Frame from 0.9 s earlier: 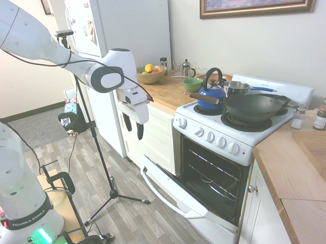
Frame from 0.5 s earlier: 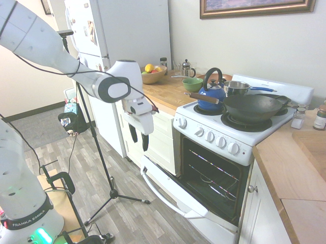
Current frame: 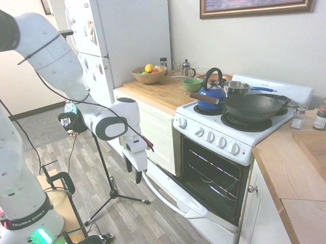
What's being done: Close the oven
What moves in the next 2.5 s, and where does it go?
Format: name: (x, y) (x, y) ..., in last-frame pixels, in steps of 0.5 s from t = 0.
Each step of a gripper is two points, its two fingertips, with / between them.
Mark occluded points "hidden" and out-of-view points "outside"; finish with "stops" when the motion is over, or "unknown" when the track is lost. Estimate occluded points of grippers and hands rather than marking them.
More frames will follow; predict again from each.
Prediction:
white oven door: (187, 198) (187, 198) (188, 198) (190, 196) (199, 190) (208, 184)
gripper: (148, 165)/(133, 157) (150, 173)/(135, 167) (164, 173)/(148, 168) (168, 170)/(153, 167) (174, 152)/(159, 150) (168, 112)/(154, 112)

